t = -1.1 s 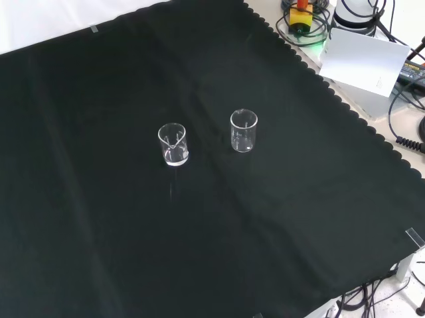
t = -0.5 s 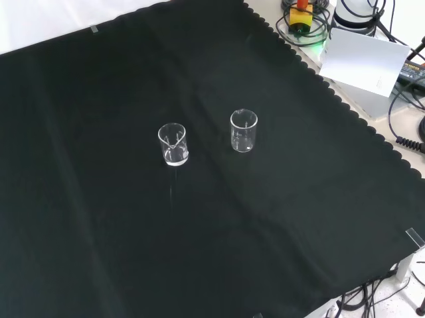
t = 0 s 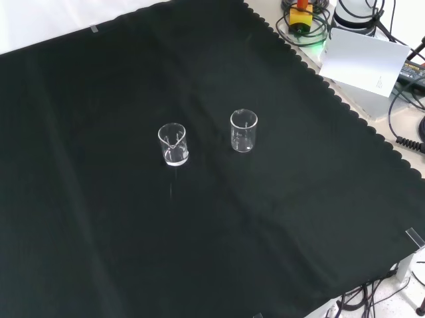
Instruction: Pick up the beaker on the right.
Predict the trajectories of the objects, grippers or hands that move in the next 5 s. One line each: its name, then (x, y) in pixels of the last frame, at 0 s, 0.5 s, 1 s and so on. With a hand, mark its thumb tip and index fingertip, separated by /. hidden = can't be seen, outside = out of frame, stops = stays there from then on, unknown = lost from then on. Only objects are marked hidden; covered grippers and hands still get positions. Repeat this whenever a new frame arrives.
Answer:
white five-fingered robot hand: outside outside (197, 24)/(147, 13) (192, 57)/(142, 50) (189, 79)/(139, 75) (191, 101)/(141, 101) (194, 114)/(143, 117) (193, 125)/(142, 127) (192, 129)/(141, 132) (193, 133)/(142, 135) (194, 136)/(142, 137)

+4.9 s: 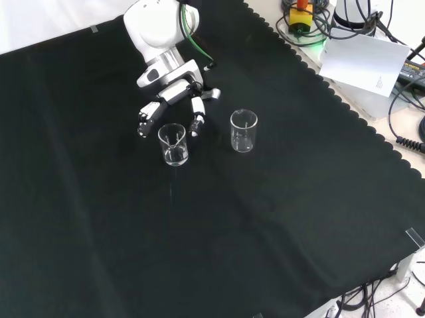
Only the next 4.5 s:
clear glass beaker: (173, 144) (173, 144) (173, 144) (173, 144) (173, 144) (174, 145) (174, 145) (171, 137) (170, 119) (175, 98)
white five-fingered robot hand: (193, 135)/(142, 136) (195, 140)/(143, 140) (193, 143)/(143, 144) (192, 146)/(146, 147) (190, 148)/(146, 148) (190, 149)/(149, 151) (191, 151)/(157, 152) (189, 143)/(151, 142) (191, 124)/(151, 127) (198, 102)/(158, 107)

